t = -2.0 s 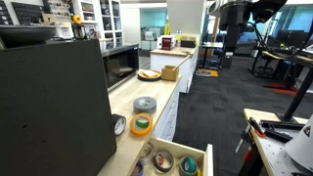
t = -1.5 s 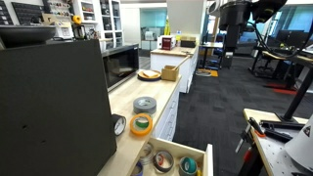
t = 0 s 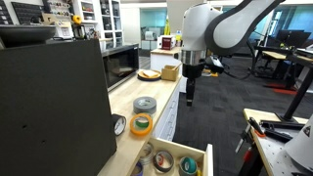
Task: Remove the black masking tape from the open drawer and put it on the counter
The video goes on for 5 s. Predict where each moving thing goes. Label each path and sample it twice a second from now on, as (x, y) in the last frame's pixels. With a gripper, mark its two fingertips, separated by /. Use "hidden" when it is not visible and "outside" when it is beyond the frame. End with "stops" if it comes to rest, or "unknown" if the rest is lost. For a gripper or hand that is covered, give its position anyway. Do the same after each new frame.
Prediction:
gripper: (190, 95)/(189, 105) (188, 95)/(187, 105) (188, 95)/(187, 105) (187, 102)/(187, 113) (181, 122)/(182, 136) (178, 135)/(182, 151) (177, 140)/(181, 156) (176, 140)/(181, 156) (173, 143)/(178, 160) (170, 149)/(177, 169) (170, 150)/(176, 170)

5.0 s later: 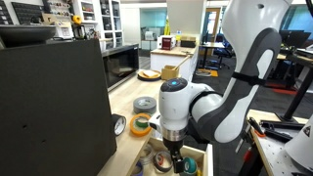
black masking tape roll: (163, 161) (163, 161) (163, 161) (163, 161) (163, 161) (163, 161) (163, 161) (165, 161) (164, 162) (165, 166) (164, 154)
gripper: (170, 150)/(176, 170) (168, 151)/(174, 170) (164, 153)/(167, 172) (161, 155)/(162, 174) (164, 161)/outside (166, 161)/outside (166, 165)/(165, 174) (164, 167)/(164, 170) (163, 170)/(163, 172) (165, 174)/outside (165, 164)/(165, 167)

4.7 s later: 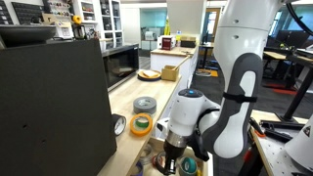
black masking tape roll: (165, 163) (163, 145) (162, 137) (161, 130) (161, 127) (162, 127) (162, 128) (157, 126) (150, 123) (144, 119) (141, 117)
gripper: (166, 171)/(166, 173) (163, 154)/(163, 157) (159, 135)/(159, 137) (159, 132)/(159, 135) (160, 134)/(160, 136) (160, 134)/(160, 136) (160, 135)/(160, 137) (160, 138)/(160, 141) (151, 127)/(151, 129) (140, 123)/(139, 125) (139, 123)/(138, 125)

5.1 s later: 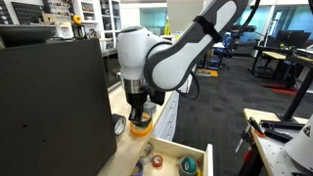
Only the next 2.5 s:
black masking tape roll: (141, 117) (141, 120) (140, 127) (139, 136) stops
gripper: (139, 122)/(138, 124) (140, 121)/(140, 123) (142, 117)/(140, 125) (142, 113)/(138, 128) (152, 118)/(147, 132) (168, 128)/(164, 143)

